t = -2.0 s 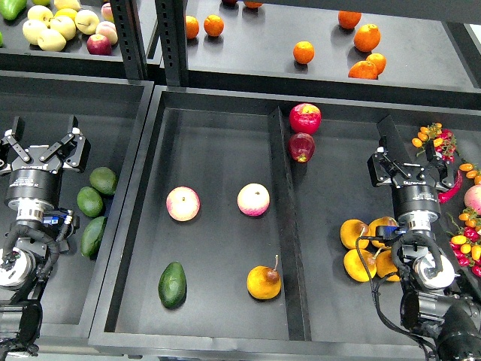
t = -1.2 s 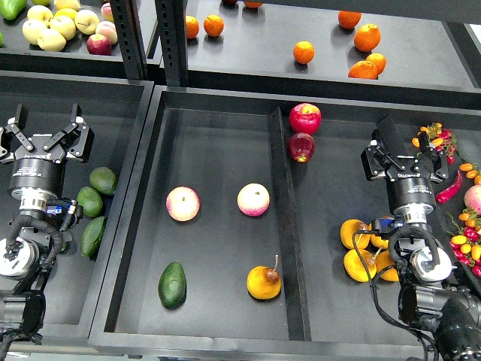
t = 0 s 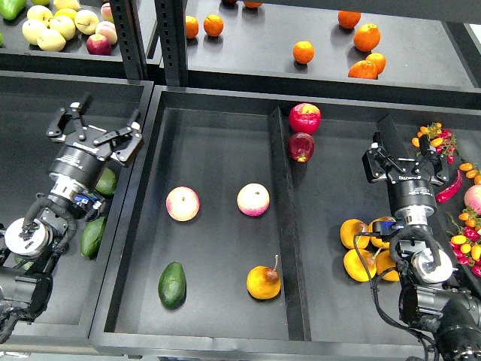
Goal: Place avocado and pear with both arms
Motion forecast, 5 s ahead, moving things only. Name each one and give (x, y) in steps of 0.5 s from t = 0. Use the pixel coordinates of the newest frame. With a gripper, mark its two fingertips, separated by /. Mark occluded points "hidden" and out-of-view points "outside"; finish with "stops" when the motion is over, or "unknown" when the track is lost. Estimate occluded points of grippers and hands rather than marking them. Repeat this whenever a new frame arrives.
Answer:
robot's left gripper: (114, 100)/(156, 121) (169, 116)/(193, 160) (198, 184)/(178, 223) (206, 251)/(171, 272) (176, 246)/(141, 261) (172, 262)/(136, 278) (174, 264)/(139, 280) (170, 273)/(135, 288) (181, 275)/(146, 290) (182, 279)/(146, 293) (183, 280)/(154, 293)
robot's right gripper: (421, 144)/(380, 140) (415, 150)/(374, 146) (432, 143)/(391, 140) (447, 142)/(406, 139) (447, 144)/(406, 141) (453, 144)/(411, 139) (453, 143)/(412, 139) (456, 142)/(414, 137) (456, 143)/(414, 138) (460, 140)/(417, 135) (465, 140)/(422, 134)

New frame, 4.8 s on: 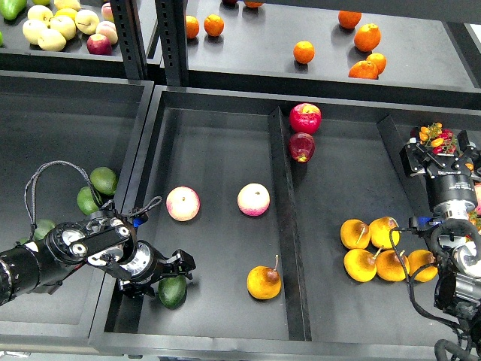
dark green avocado: (172, 285) (174, 289) (181, 286) (177, 245) (151, 220) (133, 220) (59, 222) (62, 224) (64, 228) (69, 231) (71, 230)
robot's left gripper: (183, 279)/(151, 292) (180, 284)/(160, 294) (184, 280)/(169, 290) (172, 231)/(158, 242) (101, 202)/(88, 215) (63, 208)/(50, 223) (57, 218)/(43, 234) (62, 217)/(45, 236) (65, 222)/(46, 244) (74, 222)/(51, 247) (75, 221)/(51, 248)
robot's right gripper: (462, 140)/(420, 134) (465, 141)/(422, 135) (462, 150)/(420, 143) (461, 150)/(419, 144) (461, 151)/(420, 143) (461, 150)/(420, 143) (462, 150)/(421, 142) (466, 149)/(424, 143) (457, 156)/(415, 154) (436, 150)/(396, 164) (417, 140)/(387, 171)

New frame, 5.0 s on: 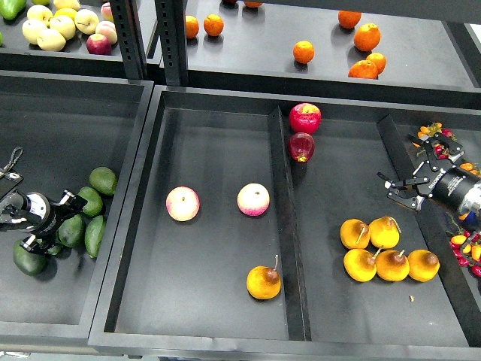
yellow-orange pear: (264, 282) (264, 282) (264, 282) (264, 282) (264, 282) (264, 282) (264, 282) (264, 282) (263, 280) (264, 278) (274, 256)
robot's left gripper: (75, 221)/(51, 248) (82, 217)/(59, 245) (90, 217)/(67, 244) (91, 216)/(68, 244) stops
robot's right gripper: (416, 139)/(387, 172) (350, 144)/(345, 185) (320, 190)/(326, 229) (294, 208)/(304, 246) (287, 235)/(300, 273) (277, 245)/(289, 283) (268, 248)/(280, 285) (268, 255)/(277, 285) (271, 265)/(274, 282) (278, 268)/(279, 278) (288, 241)/(287, 248)

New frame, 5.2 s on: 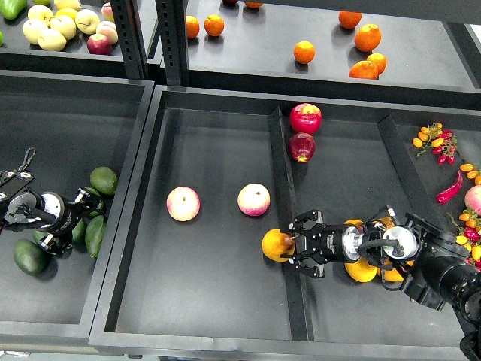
yellow-orange pear: (279, 245) (319, 246) (340, 263) (347, 284) (351, 289) (354, 291) (358, 294) (357, 293) stops
robot's left gripper: (93, 219)/(70, 247) (92, 218)/(69, 247) (94, 218)/(71, 247) (94, 219)/(71, 248) (95, 219)/(72, 248) (102, 210)/(80, 242) (116, 197)/(109, 234) (122, 135)/(147, 164) (125, 128)/(155, 152) (125, 109)/(159, 129) (90, 98)/(130, 107)
robot's right gripper: (288, 228)/(287, 234) (332, 217)/(331, 224) (354, 257)/(353, 264) (361, 277)/(361, 286) (361, 277)/(361, 298) (373, 262)/(373, 299) (400, 230)/(393, 268) (393, 142)/(360, 163) (372, 123)/(336, 134) (365, 92)/(328, 98) (383, 97)/(345, 97)

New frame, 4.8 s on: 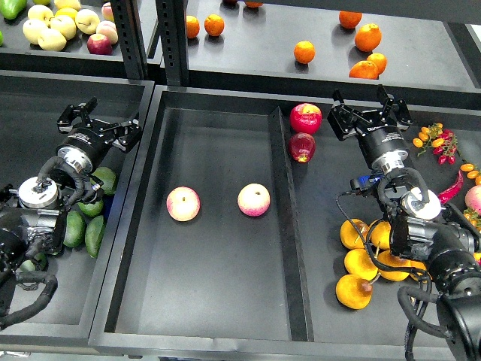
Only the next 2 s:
robot's left gripper: (107, 103)/(145, 118) (83, 103)/(123, 110) (74, 123)/(114, 128) (61, 128)/(102, 130) (57, 136)/(97, 137)
robot's right gripper: (377, 94)/(338, 97) (387, 98)/(349, 96) (406, 91)/(367, 86) (413, 95)/(372, 91) (410, 92)/(369, 89)

